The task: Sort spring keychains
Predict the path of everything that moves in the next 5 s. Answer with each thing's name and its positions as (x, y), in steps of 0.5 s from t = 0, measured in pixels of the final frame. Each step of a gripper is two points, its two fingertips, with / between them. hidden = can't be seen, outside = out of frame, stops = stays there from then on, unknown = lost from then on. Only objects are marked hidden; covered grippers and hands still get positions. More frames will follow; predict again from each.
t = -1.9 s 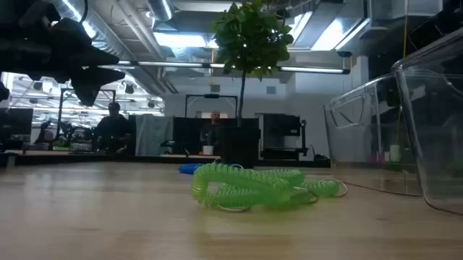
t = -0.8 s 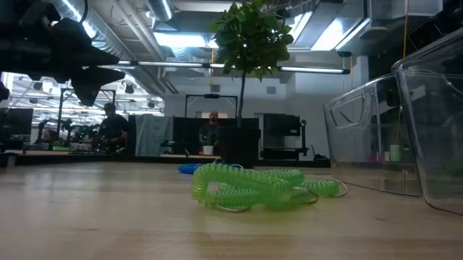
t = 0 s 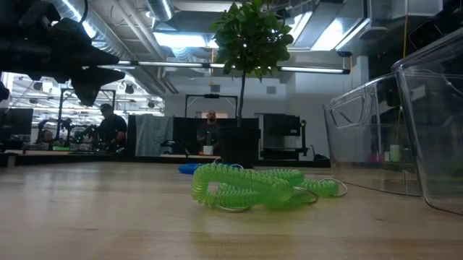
robot's left gripper: (126, 78)/(120, 65) (126, 78)/(120, 65) (132, 79)/(129, 71) (131, 63)/(128, 47) (134, 50)/(130, 36) (162, 51)/(162, 42) (179, 75)/(179, 69) (180, 126)/(181, 127) (201, 141)/(203, 145) (199, 160)/(202, 163) (190, 176)/(193, 178)

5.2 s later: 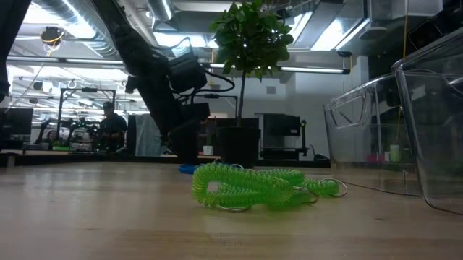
blue spring keychain: (191, 167) (190, 155) (190, 143) (197, 99) (208, 42) (217, 9) (224, 9) (228, 9) hidden (332, 6) (357, 22)
robot's left gripper: (190, 176)/(192, 177) (190, 178)/(190, 178) (197, 147)/(197, 147) (208, 97)/(208, 97) (217, 36)/(218, 36) outside outside outside outside outside outside

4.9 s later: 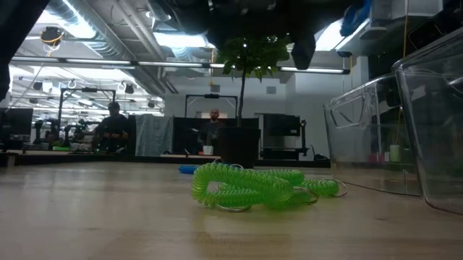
blue spring keychain: (355, 17) (362, 43) (382, 81) (393, 147) (396, 177) stops
robot's left gripper: outside (372, 29)/(372, 28) (374, 48)/(379, 35) (357, 42)/(362, 20) (289, 47)/(290, 39) (219, 83)/(215, 80) (191, 128)/(184, 128) (200, 139)/(194, 140) (201, 153)/(196, 155) (192, 182)/(187, 184) (196, 181)/(193, 182)

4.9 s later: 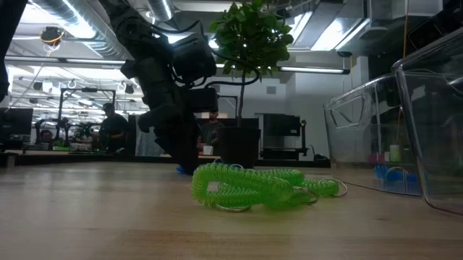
blue spring keychain: (192, 170) (190, 170) (197, 161) (216, 115) (238, 41) (242, 11) hidden hidden hidden hidden hidden
robot's left gripper: (195, 181)/(192, 182) (194, 182)/(194, 182) (206, 161)/(206, 161) (229, 107)/(230, 106) (247, 30)/(247, 28) outside outside outside outside outside outside

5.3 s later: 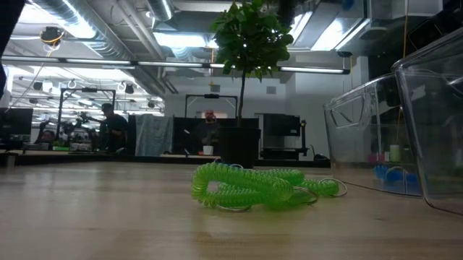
blue spring keychain: (348, 2) (367, 14) (386, 26) (390, 26) (383, 28) (378, 46) (394, 178) stops
robot's left gripper: outside (393, 0)/outside (389, 6)/outside (389, 7)/outside (390, 10)/outside (380, 30)/(395, 4) (376, 39)/(390, 13) (360, 1)/outside (286, 9)/outside (251, 57)/(248, 54) (228, 95)/(224, 96)

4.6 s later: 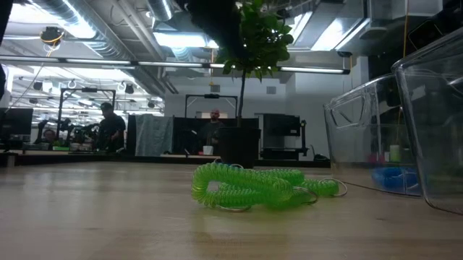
blue spring keychain: (221, 170) (221, 170) (221, 170) (221, 170) (220, 170) (216, 164) (218, 137) (220, 83) (213, 29) (237, 22) hidden
robot's left gripper: (247, 63)/(245, 61) (225, 103)/(222, 104) (233, 143)/(230, 146) (221, 182)/(218, 187) (218, 187)/(216, 188) (217, 177)/(217, 177) (221, 137)/(221, 137) (229, 76)/(229, 76) (220, 23)/(220, 22) (247, 11)/(247, 10) outside

